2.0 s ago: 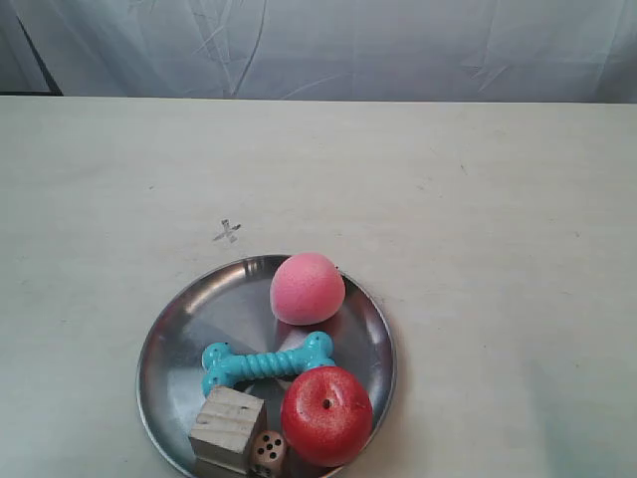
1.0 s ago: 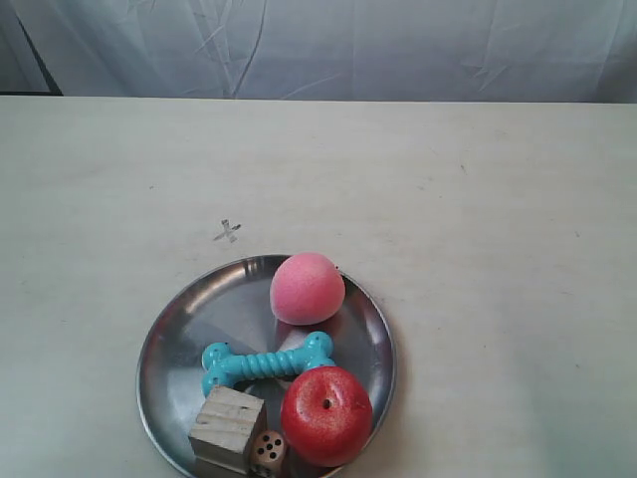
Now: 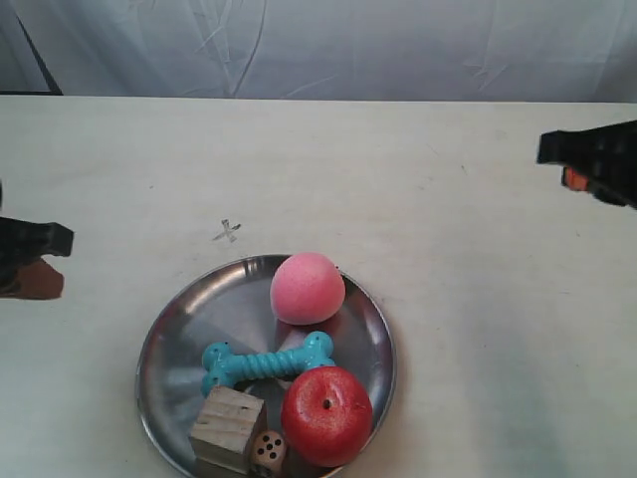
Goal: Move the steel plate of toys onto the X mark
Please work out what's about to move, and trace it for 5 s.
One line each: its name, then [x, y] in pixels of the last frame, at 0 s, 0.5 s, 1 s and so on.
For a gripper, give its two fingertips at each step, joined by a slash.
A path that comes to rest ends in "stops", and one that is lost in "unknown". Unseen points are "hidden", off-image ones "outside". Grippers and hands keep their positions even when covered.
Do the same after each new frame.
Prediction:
round steel plate: [266, 371] [266, 371] [266, 371] [262, 372] [252, 374] [254, 375] [247, 373] [230, 334] [224, 252] [226, 230] [228, 229]
pink toy peach: [308, 289] [308, 289] [308, 289] [305, 289] [298, 291] [295, 292] [294, 291] [284, 254] [265, 192] [263, 174] [253, 173]
teal toy bone: [269, 364] [269, 364] [269, 364] [265, 365] [254, 366] [257, 366] [251, 365] [235, 328] [228, 247] [230, 225] [231, 224]
red toy apple: [326, 415] [326, 415] [326, 415] [321, 417] [306, 421] [307, 422] [300, 423] [286, 387] [270, 281] [271, 255] [273, 252]
wooden cube: [228, 429] [228, 429] [228, 429] [222, 429] [209, 429] [210, 428] [203, 429] [188, 391] [191, 291] [197, 267] [199, 266]
small wooden die: [268, 454] [268, 454] [268, 454] [262, 455] [248, 456] [248, 457] [240, 457] [228, 418] [224, 312] [229, 286] [231, 283]
robot's left gripper: [56, 289]/[57, 289] [87, 349]/[123, 337] [128, 367]/[164, 358] [131, 361]/[167, 353] [140, 363]/[176, 358] [151, 356]/[158, 355] [148, 363]/[154, 362] [122, 339]/[128, 340] [135, 221]/[141, 222] [133, 225]/[150, 226] [119, 226]/[163, 227]
robot's right gripper: [565, 179]/[565, 179] [418, 304]/[451, 316] [402, 342]/[434, 352] [367, 366]/[397, 378] [349, 377]/[379, 389] [367, 383]/[371, 384] [361, 396]/[363, 397] [347, 364]/[349, 365] [315, 236]/[318, 237] [302, 227]/[325, 238] [310, 222]/[335, 232]

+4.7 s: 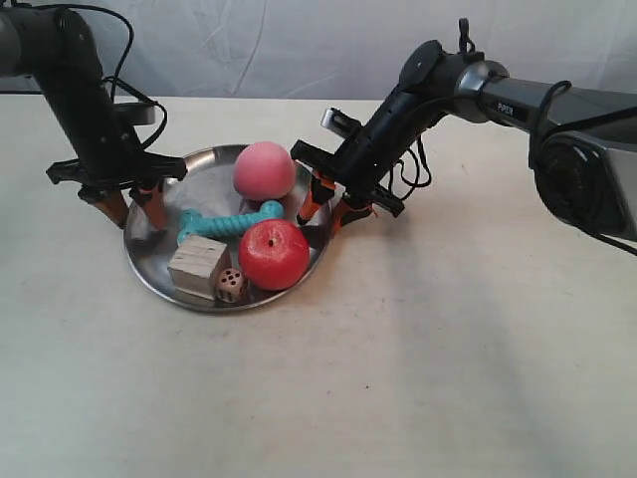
pink toy peach: [264, 171] [246, 175] [233, 178] [242, 180] [249, 180] [255, 179] stops
robot's left gripper: [129, 227]/[164, 226] [113, 222]/[158, 225] [118, 151]/[119, 151] [101, 36]/[102, 36] outside outside outside outside outside outside outside
robot's right gripper: [301, 226]/[325, 237] [331, 213]/[356, 220] [394, 112]/[395, 112] [431, 42]/[432, 42] [552, 249]/[553, 249] outside outside outside stops

